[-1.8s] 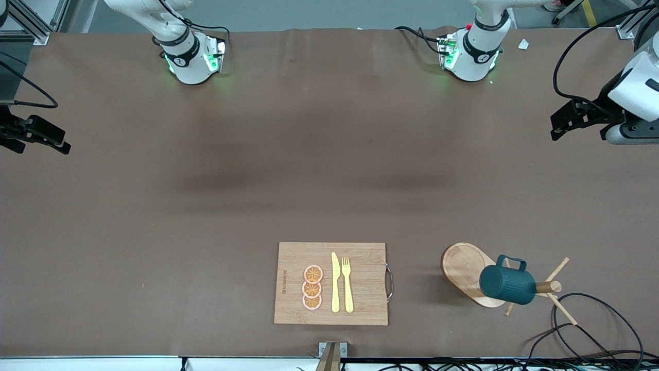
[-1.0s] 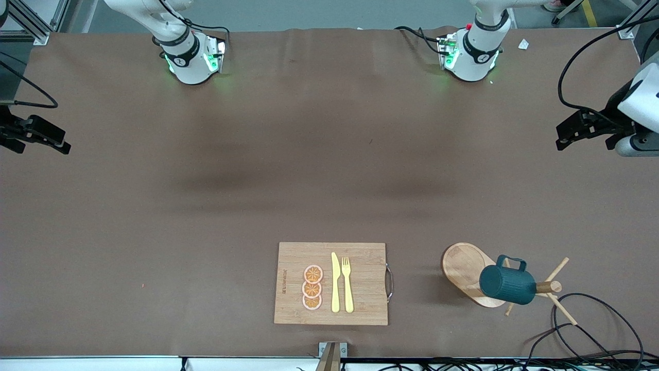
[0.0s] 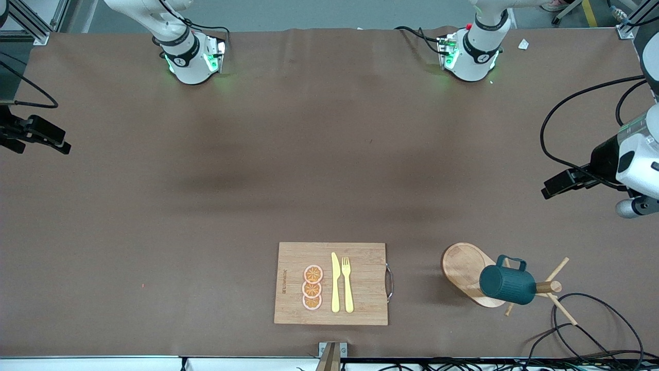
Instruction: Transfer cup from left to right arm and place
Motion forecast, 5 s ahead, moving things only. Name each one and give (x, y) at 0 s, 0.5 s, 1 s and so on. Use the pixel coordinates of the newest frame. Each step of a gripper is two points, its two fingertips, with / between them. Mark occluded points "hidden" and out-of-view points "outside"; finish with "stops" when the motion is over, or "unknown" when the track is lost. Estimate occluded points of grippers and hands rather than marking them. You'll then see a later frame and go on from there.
robot's left gripper: (546, 195)/(583, 185) (546, 206)/(583, 196) (548, 216)/(582, 206) (537, 229)/(568, 216) (522, 260)/(545, 241) (525, 292)/(536, 266) (518, 304)/(520, 274) (513, 305)/(510, 273) (505, 304)/(502, 272) (503, 303)/(499, 274) (495, 302)/(491, 273)

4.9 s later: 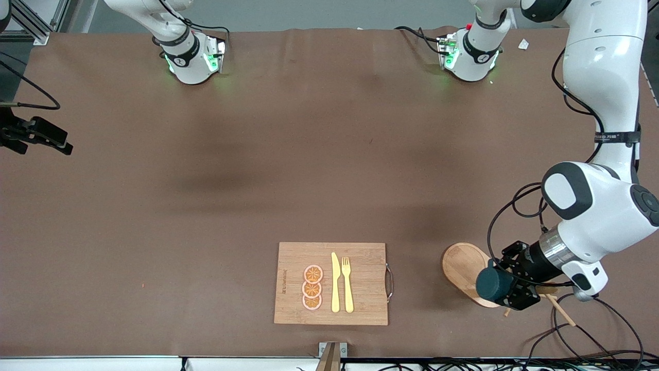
dark teal cup: (500, 285) (465, 272) (430, 258) (395, 244) (369, 236) (343, 226) (321, 216) (305, 203) (301, 194) (297, 187) (297, 187)
robot's left gripper: (498, 303)/(494, 273) (482, 293)/(478, 262) (429, 274)/(435, 246) (377, 251)/(394, 229) (346, 237)/(368, 221) (324, 227)/(349, 217) (304, 218)/(329, 212) (292, 202)/(316, 200) (285, 195)/(309, 195) (283, 190)/(309, 190) (280, 172)/(305, 171)
robot's right gripper: (27, 150)/(69, 151) (28, 150)/(69, 151) (27, 150)/(69, 151) (27, 150)/(69, 151) (27, 150)/(68, 151) (26, 150)/(68, 151) (24, 150)/(65, 151) (21, 149)/(62, 151) (21, 149)/(62, 151) (33, 154)/(73, 155) (98, 167)/(136, 165)

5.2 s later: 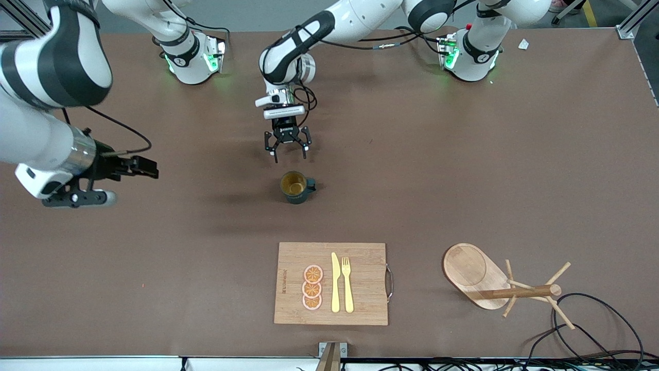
dark teal cup: (297, 187) (297, 187) (297, 187) (297, 187) (297, 187) (277, 198) (241, 218) (192, 227) (145, 234) (132, 241) (133, 246)
robot's left gripper: (278, 162)/(304, 158) (277, 142)/(303, 132) (308, 154)/(331, 136) (376, 191)/(397, 165) (438, 215)/(463, 189) (498, 225)/(530, 204) (538, 204)/(578, 193) (558, 183)/(605, 178) (570, 150)/(618, 148) (575, 130)/(622, 128) (571, 131)/(618, 129)
robot's right gripper: (121, 177)/(156, 174) (167, 204)/(199, 202) (206, 205)/(236, 203) (252, 191)/(280, 191) (266, 184)/(291, 183) (281, 184)/(285, 184) (229, 216)/(230, 216) (150, 239)/(151, 238) (131, 247)/(132, 246) (122, 252)/(122, 251) (128, 257)/(127, 255)

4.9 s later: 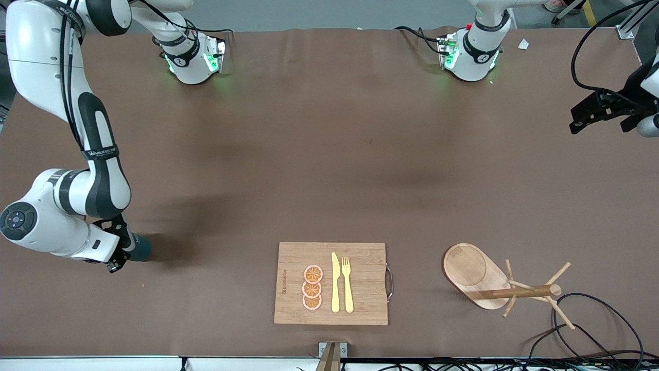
robot's left gripper: (573, 131)/(620, 129) (567, 133)/(613, 132) (567, 133)/(613, 132) (563, 134)/(609, 133) (557, 136)/(603, 136) (555, 136)/(601, 136) (552, 137)/(598, 138) (551, 138)/(597, 138) (550, 137)/(595, 138) (545, 137)/(591, 138) (536, 134)/(581, 135)
robot's right gripper: (126, 257)/(126, 255) (131, 257)/(130, 254) (132, 263)/(130, 241) (113, 269)/(125, 238) (95, 262)/(121, 237) (81, 236)/(114, 227) (63, 208)/(98, 208) (41, 175)/(78, 177) (19, 141)/(60, 142) (9, 138)/(53, 141) (17, 139)/(60, 142)

